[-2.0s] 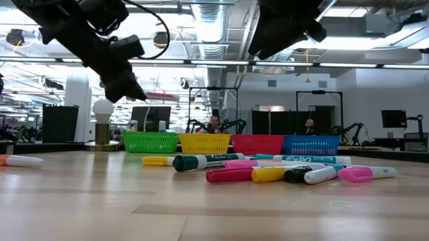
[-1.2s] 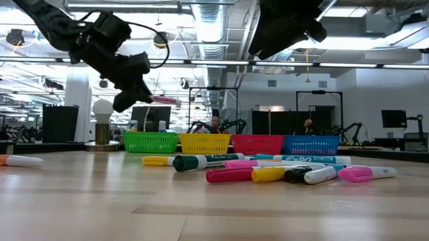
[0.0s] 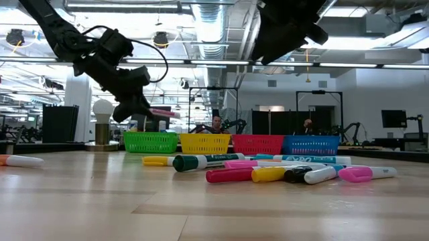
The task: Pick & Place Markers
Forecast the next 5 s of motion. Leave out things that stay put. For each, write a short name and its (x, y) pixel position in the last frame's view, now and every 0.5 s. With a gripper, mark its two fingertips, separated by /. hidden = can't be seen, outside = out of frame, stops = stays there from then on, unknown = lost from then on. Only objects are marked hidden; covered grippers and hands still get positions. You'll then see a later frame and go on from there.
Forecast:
pink marker: (163, 113) (162, 111) (162, 111) (144, 122) (138, 128) (135, 132) (133, 137) (133, 137) (133, 137) (133, 137) (143, 136)
robot's left gripper: (151, 111)/(151, 114) (151, 109)/(151, 113) (151, 109)/(151, 112) (151, 107)/(151, 113) (153, 106)/(154, 113) (134, 80)/(137, 87) (124, 118)/(128, 118) (135, 108)/(135, 108) (111, 122)/(111, 122) (117, 128)/(117, 128) (155, 105)/(155, 105)

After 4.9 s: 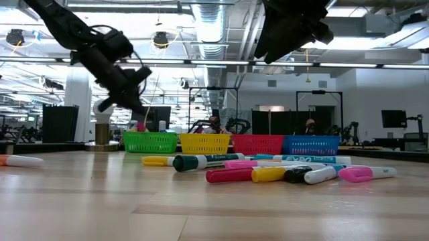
robot's left gripper: (146, 114)/(146, 114) (159, 106)/(159, 106) (129, 122)/(129, 122) (147, 116)/(147, 116) (131, 116)/(131, 116) (142, 106)/(142, 106) (166, 69)/(166, 69) (161, 61)/(160, 57) (156, 56)/(156, 53) (146, 50)/(146, 47) (110, 55)/(109, 52)

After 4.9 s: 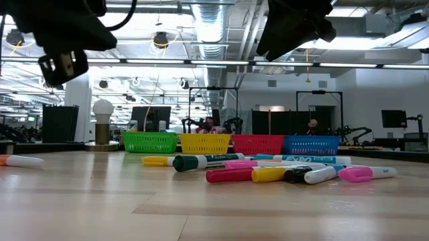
teal Expo marker: (303, 160) (303, 160) (303, 160) (303, 160) (303, 160) (306, 160) (310, 160) (301, 133) (236, 50) (196, 4) (198, 1)
robot's left gripper: (114, 49)/(114, 46) outside outside outside outside outside outside outside outside outside (186, 7)/outside
robot's right gripper: (260, 55)/(268, 60) (221, 30)/(230, 39) (282, 114)/(287, 117) (301, 152)/(302, 149) (302, 154)/(301, 149) (293, 166)/(291, 161) (298, 176)/(296, 173) (299, 147)/(298, 145) (206, 35)/(209, 40) outside outside

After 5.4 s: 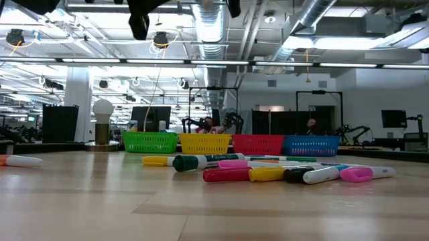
teal Expo marker: (206, 1) hidden hidden hidden (192, 1) (163, 23) (153, 70) (147, 99) (141, 123) hidden hidden
robot's left gripper: outside outside outside outside outside (178, 30)/(179, 26) (159, 76)/(162, 77) (158, 120)/(160, 120) (144, 128)/(145, 130) (140, 111)/(144, 116) (138, 33)/(138, 18)
robot's right gripper: outside outside outside outside outside outside (243, 49)/(249, 49) (235, 93)/(237, 90) (249, 104)/(251, 101) (257, 106)/(260, 104) (255, 85)/(257, 86)

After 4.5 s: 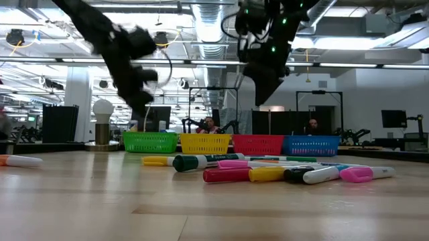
dark green Expo marker: (208, 161) (208, 161) (208, 161) (208, 161) (208, 161) (208, 161) (207, 160) (205, 113) (204, 65) (203, 19) hidden
robot's left gripper: (140, 111)/(144, 116) (138, 33)/(138, 18) (107, 12)/outside (133, 56)/(132, 34) (169, 46)/(168, 20) (168, 35)/(166, 6) (167, 35)/(165, 6) (167, 34)/(165, 5) (174, 6)/outside (181, 18)/outside (185, 3)/outside
robot's right gripper: (257, 106)/(260, 104) (255, 85)/(257, 86) (239, 67)/(238, 71) (225, 54)/(218, 59) (228, 83)/(218, 85) (226, 156)/(218, 153) (232, 169)/(227, 167) (231, 129)/(228, 131) (208, 28)/(208, 35) outside/(193, 7) outside

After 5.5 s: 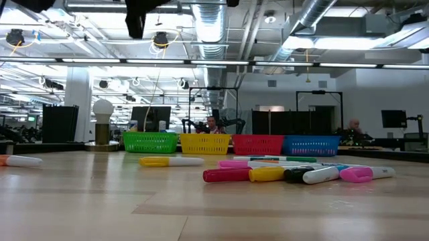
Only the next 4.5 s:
robot's left gripper: outside outside outside outside outside outside outside outside outside (138, 93)/(129, 87)
robot's right gripper: outside outside outside outside outside outside outside outside (212, 12)/(217, 37) (222, 25)/(225, 43)

